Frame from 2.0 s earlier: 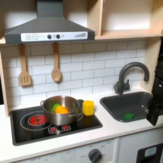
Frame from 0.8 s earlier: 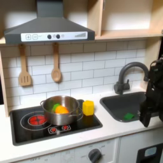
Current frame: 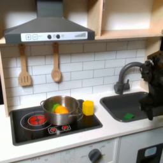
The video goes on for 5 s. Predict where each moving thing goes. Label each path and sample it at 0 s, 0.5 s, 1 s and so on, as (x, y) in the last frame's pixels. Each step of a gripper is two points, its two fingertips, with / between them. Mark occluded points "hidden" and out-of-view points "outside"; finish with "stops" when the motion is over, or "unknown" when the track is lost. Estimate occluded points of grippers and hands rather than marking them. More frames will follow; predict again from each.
white toy microwave door: hidden hidden hidden hidden hidden hidden hidden (161, 22) (158, 21) (154, 20) (150, 19)
gripper: (150, 117)/outside (150, 115)/outside (156, 113)/outside outside outside outside outside (159, 92)/outside (140, 91)/(153, 89) (139, 91)/(152, 88) (143, 85)/(156, 82)

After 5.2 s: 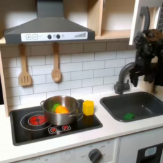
white toy microwave door: (149, 18) (143, 18) (138, 17) (135, 17) (133, 16) stops
gripper: (134, 85)/(147, 81) (122, 81)/(133, 77) (116, 78)/(126, 74) (107, 78)/(117, 73) (106, 76)/(115, 71) (107, 79)/(116, 74) (117, 87)/(128, 82) (125, 104)/(138, 100) (130, 121)/(143, 116) (130, 123)/(143, 118) (130, 123)/(143, 118)

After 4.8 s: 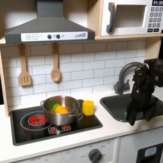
gripper: (130, 123)/(143, 118) (130, 123)/(143, 118) (130, 123)/(143, 118) (120, 124)/(134, 120) (108, 120)/(121, 116) (97, 116)/(110, 112) (94, 111)/(107, 107) (94, 111)/(107, 106) (94, 111)/(107, 106) (84, 104)/(96, 100) (76, 87)/(85, 84)

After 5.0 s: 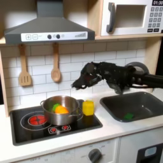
gripper: (76, 87)/(85, 84) (77, 74)/(78, 74) (77, 65)/(77, 65) (72, 61)/(72, 61) (68, 53)/(68, 53) (64, 51)/(64, 51) (64, 43)/(64, 43) (63, 38)/(63, 38) (60, 38)/(60, 38) (59, 33)/(59, 33) (59, 28)/(59, 28)

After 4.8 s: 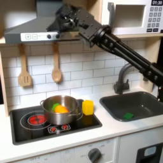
gripper: (58, 27)/(58, 27) (59, 28)/(59, 28) (59, 31)/(59, 31) (60, 35)/(60, 35) (56, 35)/(56, 35) (55, 36)/(55, 36) (58, 46)/(58, 46) (64, 56)/(64, 56) (71, 71)/(71, 71) (76, 78)/(76, 78) (89, 81)/(89, 81)

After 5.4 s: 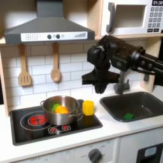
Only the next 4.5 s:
gripper: (98, 89)/(98, 89) (94, 95)/(103, 95) (90, 97)/(106, 97) (88, 92)/(103, 92) (87, 92)/(101, 91) (82, 95)/(95, 94) (81, 95)/(94, 93) (75, 93)/(88, 90) (78, 95)/(91, 93) (85, 97)/(97, 94)

